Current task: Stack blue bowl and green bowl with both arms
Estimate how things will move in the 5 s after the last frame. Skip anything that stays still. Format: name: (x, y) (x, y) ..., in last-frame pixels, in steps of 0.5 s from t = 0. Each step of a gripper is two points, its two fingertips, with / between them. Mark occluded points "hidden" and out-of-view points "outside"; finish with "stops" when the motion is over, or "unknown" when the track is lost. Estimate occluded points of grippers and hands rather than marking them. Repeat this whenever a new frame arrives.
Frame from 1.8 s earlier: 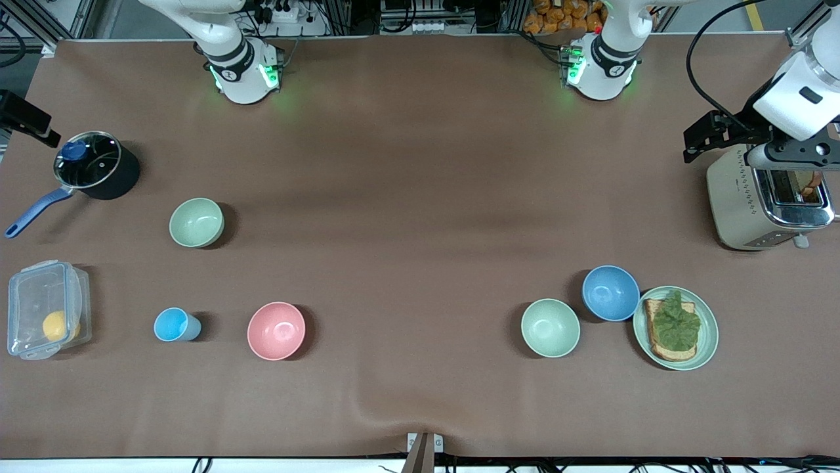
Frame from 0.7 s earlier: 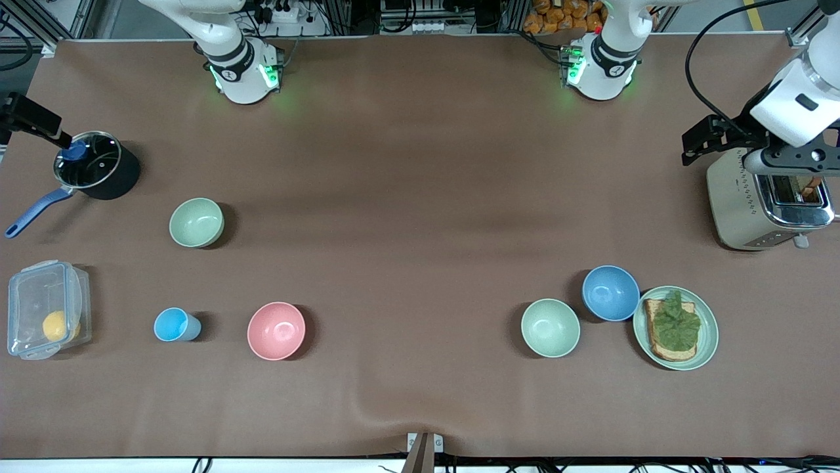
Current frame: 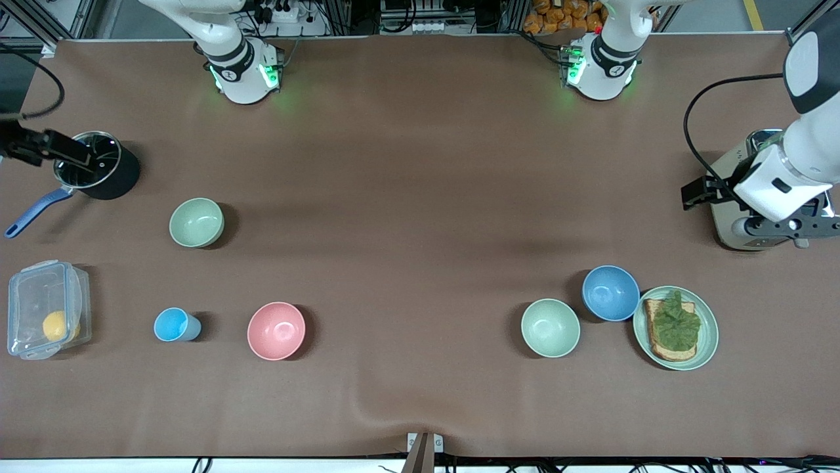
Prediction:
green bowl: (197, 222) (197, 222) (197, 222) (197, 222) (197, 222) (197, 222) (197, 222) (209, 225) (233, 228) (280, 225) (340, 215)
robot's left gripper: (685, 206)/(736, 206) (671, 243)/(717, 243) (651, 271)/(692, 270) (647, 284)/(686, 284) (617, 301)/(653, 299) (612, 300)/(646, 298) (613, 302)/(647, 299) (613, 302)/(645, 300) (624, 304)/(634, 303) (627, 304)/(638, 303) (631, 302)/(637, 301)
robot's right gripper: (43, 161)/(94, 166) (69, 181)/(114, 186) (91, 194)/(131, 197) (123, 211)/(159, 208) (137, 223)/(172, 220) (145, 235)/(178, 232) (166, 235)/(181, 234) (182, 232)/(184, 232) (202, 229)/(203, 229) (258, 222)/(260, 222) (314, 210)/(316, 211)

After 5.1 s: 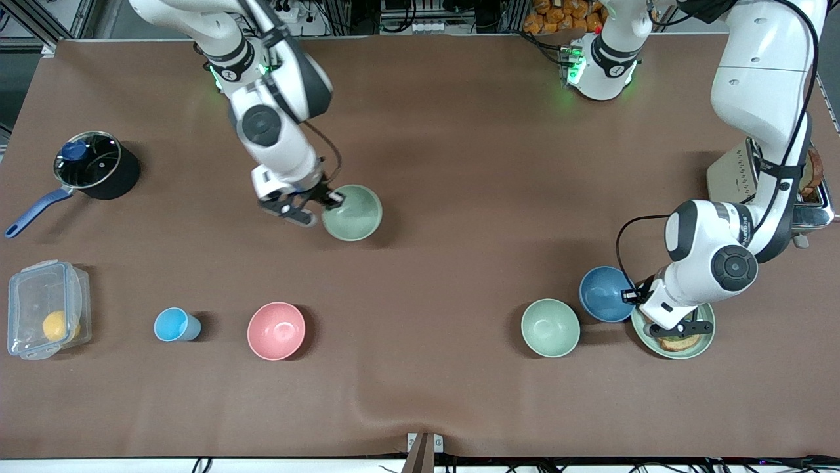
green bowl: (352, 213) (397, 192) (415, 188) (425, 185) stops
blue bowl: (608, 294) (608, 301) (610, 295) (590, 282) (538, 260) (487, 237) (456, 211) (445, 192) (433, 183) (426, 174) (425, 173)
robot's left gripper: (630, 301)/(636, 301) (631, 300)/(634, 300) (636, 298)/(638, 297) (636, 281)/(638, 281) (583, 267)/(585, 267) (510, 233)/(512, 232) (488, 207)/(490, 206) (473, 185)/(474, 184) (461, 179)/(462, 179) (452, 169)/(454, 169) (452, 169)/(453, 169)
robot's right gripper: (326, 207)/(328, 208) (375, 186)/(377, 187) (403, 180)/(405, 181) (400, 179)/(410, 184) (393, 162)/(420, 181) (373, 175)/(393, 202) (375, 184)/(386, 214) (388, 184)/(395, 216) (393, 183)/(401, 213) stops

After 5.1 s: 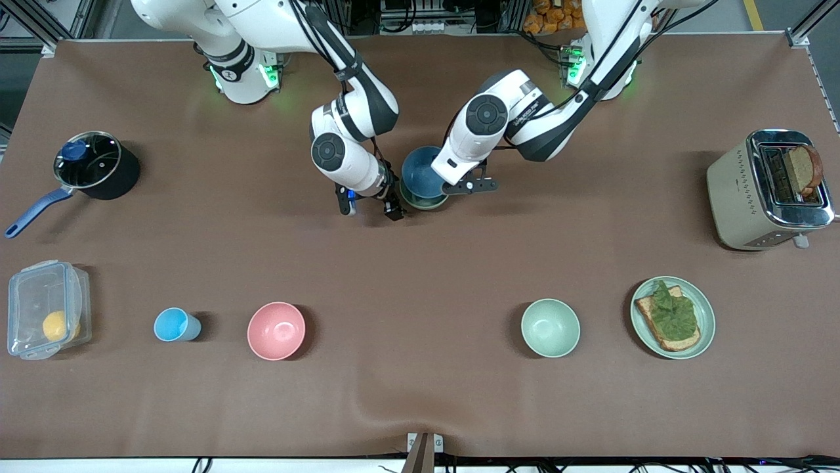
robot's left gripper: (452, 169)/(453, 169) (451, 175)/(456, 174) (437, 180)/(466, 177) (480, 225)/(518, 216) (548, 235)/(591, 230) (594, 243)/(638, 234) (635, 220)/(679, 210) (633, 189)/(681, 179) (660, 172)/(713, 168) (664, 175)/(719, 177) (686, 171)/(742, 172)
robot's right gripper: (396, 181)/(404, 211) (396, 182)/(404, 212) (396, 181)/(404, 211) (371, 184)/(383, 214) (308, 189)/(326, 219) (228, 200)/(254, 227) (179, 203)/(207, 228) (154, 207)/(184, 229) (110, 208)/(145, 226) (70, 179)/(110, 193) (52, 169)/(96, 180)

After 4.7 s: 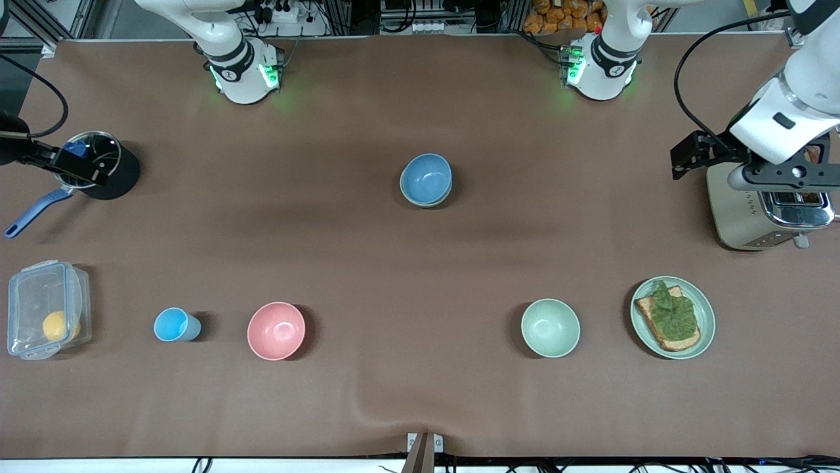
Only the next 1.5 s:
robot's left gripper: (674, 176)/(729, 178) (694, 169)/(749, 168) stops
robot's right gripper: (62, 170)/(105, 181) (44, 168)/(89, 180) stops

